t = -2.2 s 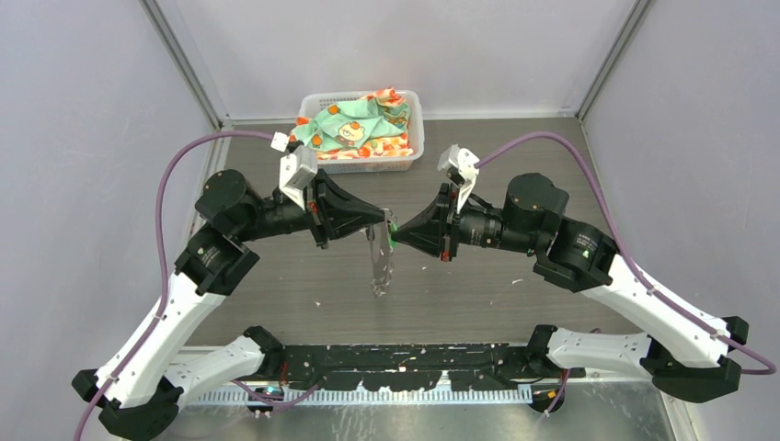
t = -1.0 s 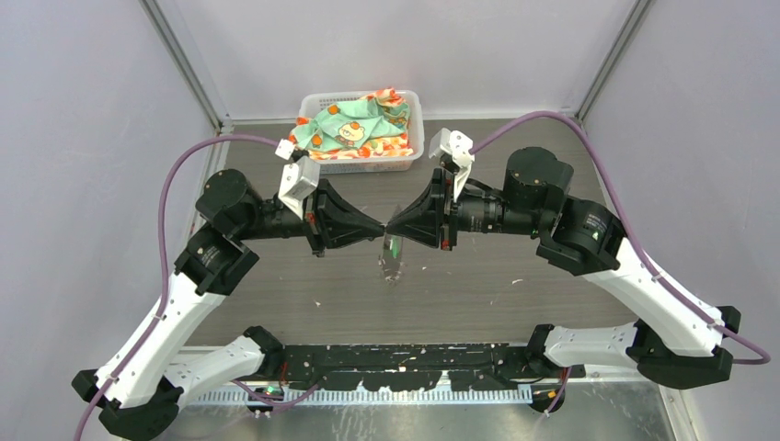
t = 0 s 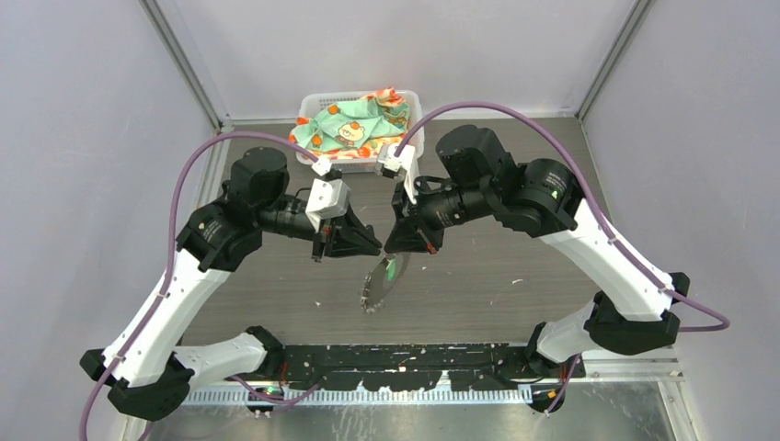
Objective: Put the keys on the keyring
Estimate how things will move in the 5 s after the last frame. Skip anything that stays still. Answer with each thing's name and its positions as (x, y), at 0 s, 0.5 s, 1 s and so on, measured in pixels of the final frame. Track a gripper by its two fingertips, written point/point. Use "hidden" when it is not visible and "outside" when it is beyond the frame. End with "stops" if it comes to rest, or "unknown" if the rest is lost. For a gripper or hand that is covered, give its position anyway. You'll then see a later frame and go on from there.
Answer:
large perforated metal keyring: (385, 279) (382, 273) (383, 284) (390, 271) (394, 264) (393, 264) (392, 263) (389, 275) (388, 254) (385, 268) (387, 275)
key with green tag: (390, 270) (387, 270) (391, 266) (396, 251) (396, 250) (395, 253) stops
robot's right gripper: (387, 246)/(387, 246) (381, 250)/(382, 249) (377, 251)/(381, 238) (419, 251)/(427, 225) (400, 235)/(403, 227) (395, 237)/(398, 231) (399, 247)/(406, 225) (395, 247)/(397, 237) (393, 247)/(394, 244) (392, 251)/(393, 245) (396, 253)/(401, 234)

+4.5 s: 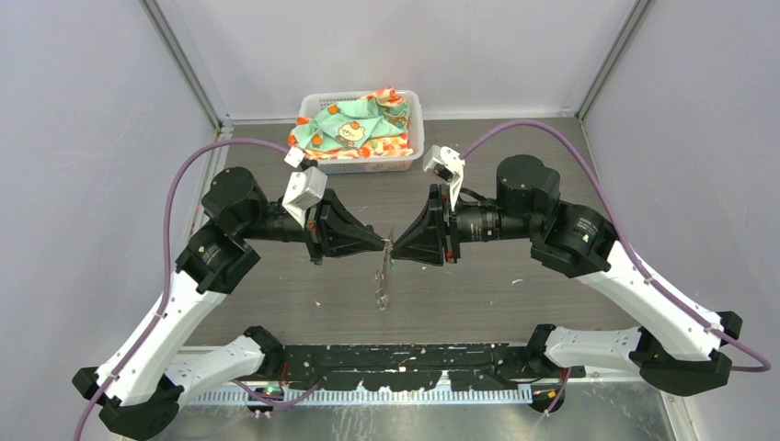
large perforated metal keyring: (385, 269) (388, 275) (386, 260) (389, 258) (398, 248) (398, 237) (392, 230) (398, 223) (392, 240) (399, 283) (393, 302)
key with green tag: (391, 259) (392, 258) (391, 255) (393, 253) (401, 238) (400, 225) (394, 217) (405, 216) hidden (384, 325) (376, 354)
robot's left gripper: (384, 243)/(384, 244) (384, 243)/(384, 244) (384, 242)/(384, 243) (385, 239)/(385, 239) (378, 224)/(381, 267) (374, 243)/(386, 277) (389, 234)/(399, 261) (386, 236)/(386, 237) (383, 239)/(383, 240) (378, 273)/(377, 274) (376, 282)/(376, 282)
robot's right gripper: (392, 251)/(393, 245) (397, 252)/(402, 233) (389, 237)/(391, 228) (386, 236)/(386, 235) (400, 215)/(401, 215) (398, 201)/(398, 201) (390, 196)/(390, 196) (401, 193)/(402, 193) (404, 208)/(422, 202) (419, 219)/(449, 212) (399, 256)/(416, 263)

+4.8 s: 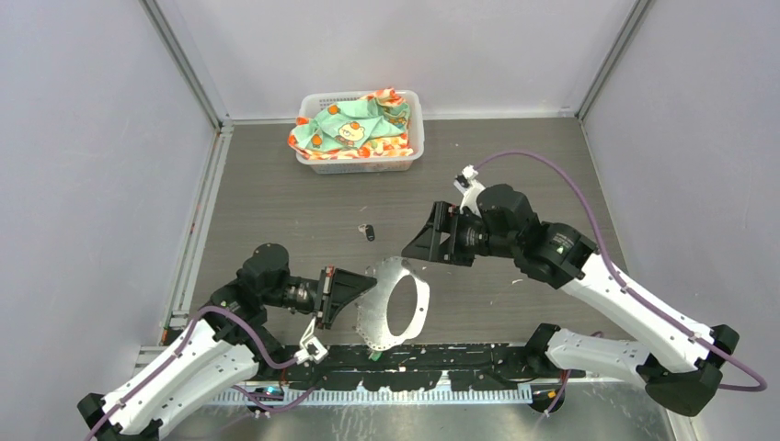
large perforated metal keyring: (394, 303) (392, 300) (394, 293) (417, 291) (421, 298) (415, 307) (410, 312) (408, 313) (408, 316) stops
key with green tag: (375, 355) (378, 354) (382, 350) (416, 342) (428, 343) (427, 351) (427, 357) (430, 360) (432, 362) (432, 365) (423, 373)
robot's left gripper: (376, 283)/(376, 283) (376, 279)/(376, 279) (377, 267)/(365, 296) (374, 245)/(378, 282) (389, 244)/(386, 259) (377, 246)/(371, 273) (379, 266)/(373, 297) (379, 253)/(376, 280) (378, 262)/(376, 281) (376, 270)/(375, 278) (377, 272)/(375, 285)
robot's right gripper: (404, 252)/(428, 256) (400, 263)/(407, 268) (399, 253)/(399, 253) (415, 254)/(415, 254) (411, 265)/(411, 265) (404, 273)/(404, 273) (395, 273)/(395, 273) (392, 276)/(392, 276) (391, 278)/(391, 278) stops

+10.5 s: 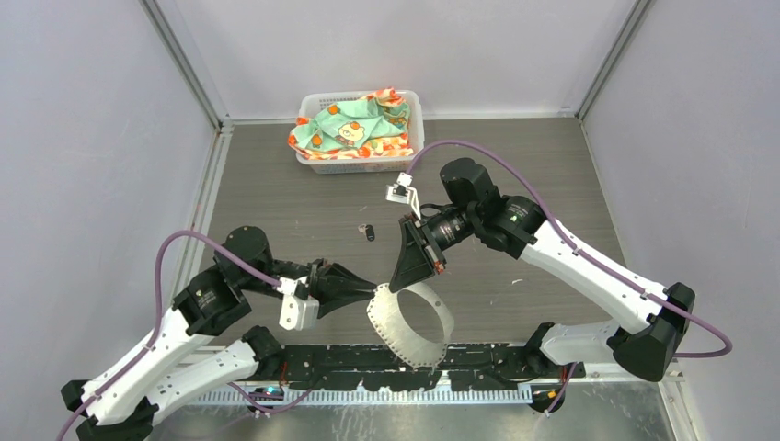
large perforated metal keyring: (411, 324) (410, 324) (411, 325) (409, 326) (409, 327) (406, 325) (391, 300) (394, 295) (388, 284) (397, 291) (391, 290)
key with green tag: (434, 370) (434, 371) (436, 372) (435, 373) (436, 373) (428, 370) (399, 337) (409, 327) (395, 294) (409, 308) (403, 296)
robot's left gripper: (378, 288)/(377, 295) (375, 283)/(374, 289) (375, 283)/(374, 290) (378, 284)/(376, 293) (379, 283)/(378, 288) (378, 287)/(378, 288) (382, 282)/(381, 283) (384, 276)/(384, 277) (390, 260)/(390, 261) (391, 256)/(391, 256) (393, 265)/(394, 278)
robot's right gripper: (390, 289)/(390, 289) (390, 289)/(390, 289) (390, 289)/(390, 289) (390, 291)/(390, 291) (389, 292)/(389, 292) (389, 293)/(388, 290) (399, 278)/(405, 249) (404, 264)/(408, 245) (393, 269)/(395, 249) (393, 260)/(393, 260) (398, 272)/(398, 272)

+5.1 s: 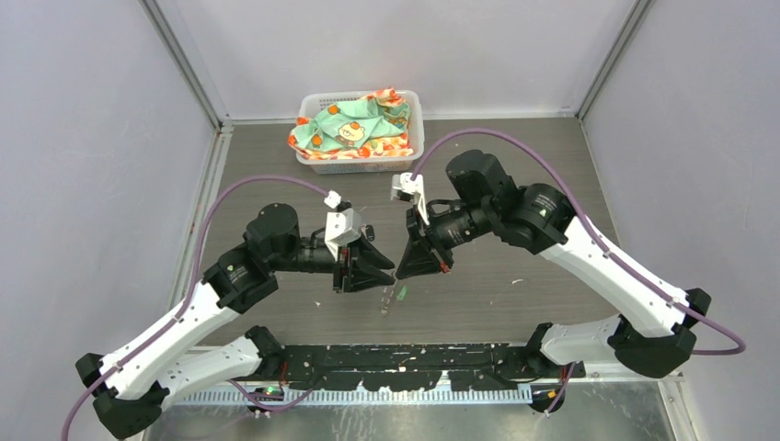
large perforated metal keyring: (390, 290) (401, 306) (396, 308) (388, 302) (376, 291) (345, 233) (321, 213) (330, 246) (328, 240) (328, 255) (335, 267)
key with green tag: (401, 294) (390, 330) (402, 339) (395, 297) (376, 308) (342, 246) (328, 241) (355, 286) (329, 251) (327, 273) (354, 316)
robot's left gripper: (394, 267)/(395, 279) (394, 279)/(394, 284) (393, 286)/(393, 286) (388, 285)/(388, 286) (371, 254)/(372, 255) (329, 212)/(330, 213) (310, 197)/(310, 197) (317, 212)/(317, 212) (316, 220)/(317, 220) (318, 233)/(319, 234) (320, 240)/(320, 241)
robot's right gripper: (398, 275)/(398, 274) (397, 283)/(397, 283) (394, 286)/(394, 286) (392, 281)/(396, 258) (424, 238)/(454, 209) (419, 234)/(448, 220) (376, 237)/(389, 226) (361, 229)/(372, 218) (366, 232)/(369, 229) (376, 236)/(376, 236) (362, 233)/(373, 221)

